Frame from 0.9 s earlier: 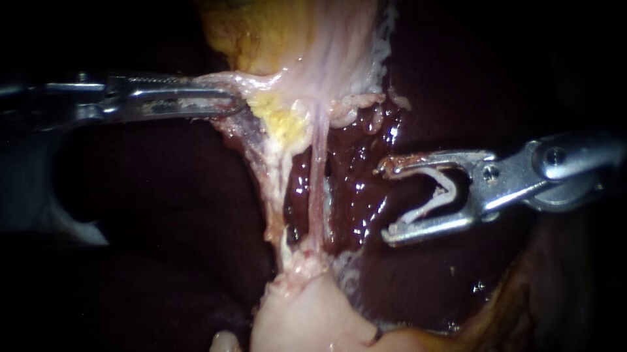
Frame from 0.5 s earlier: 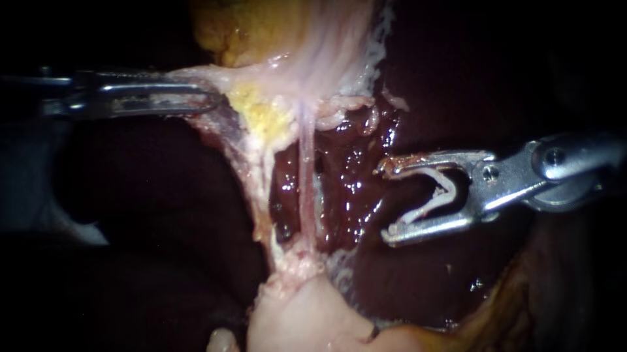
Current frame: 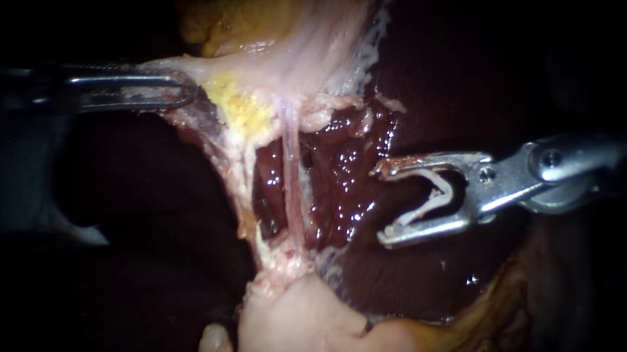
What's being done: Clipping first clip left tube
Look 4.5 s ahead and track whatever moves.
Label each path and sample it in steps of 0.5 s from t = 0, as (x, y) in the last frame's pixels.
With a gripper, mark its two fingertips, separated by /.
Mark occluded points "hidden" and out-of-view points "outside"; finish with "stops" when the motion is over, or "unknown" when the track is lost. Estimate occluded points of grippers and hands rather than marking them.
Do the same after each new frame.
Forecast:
white surgical clip: (421, 196) (343, 233) (320, 231) (300, 235) (274, 265) (248, 271) (225, 282) (219, 286) (216, 284) (217, 278)
right gripper: (375, 169)/(380, 240) (304, 210)/(302, 275) (284, 209)/(282, 271) (267, 214)/(264, 273) (243, 246)/(238, 303) (212, 255)/(211, 310) (191, 268)/(188, 319) (183, 275)/(179, 320) (184, 277)/(179, 303) (187, 276)/(182, 290)

